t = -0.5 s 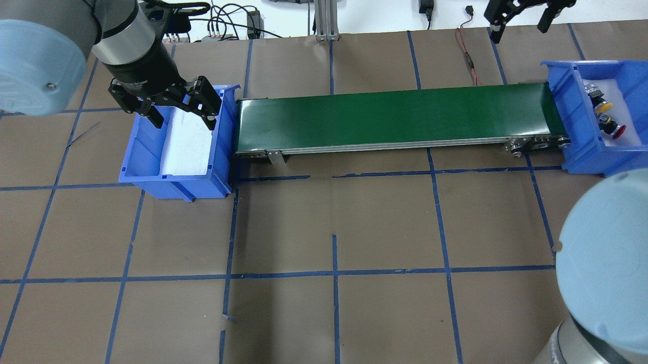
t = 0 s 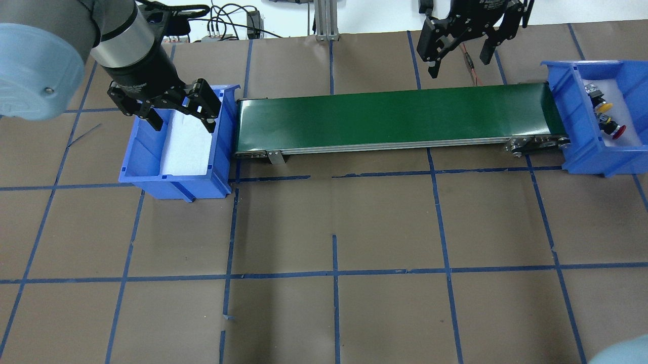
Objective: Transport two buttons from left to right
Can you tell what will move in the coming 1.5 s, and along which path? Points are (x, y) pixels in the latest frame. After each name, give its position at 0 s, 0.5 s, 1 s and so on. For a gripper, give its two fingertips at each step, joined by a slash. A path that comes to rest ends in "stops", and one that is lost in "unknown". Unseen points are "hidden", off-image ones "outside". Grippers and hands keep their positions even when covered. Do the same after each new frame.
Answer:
robot's right gripper: (434, 75)/(482, 63) (429, 85)/(478, 78) stops

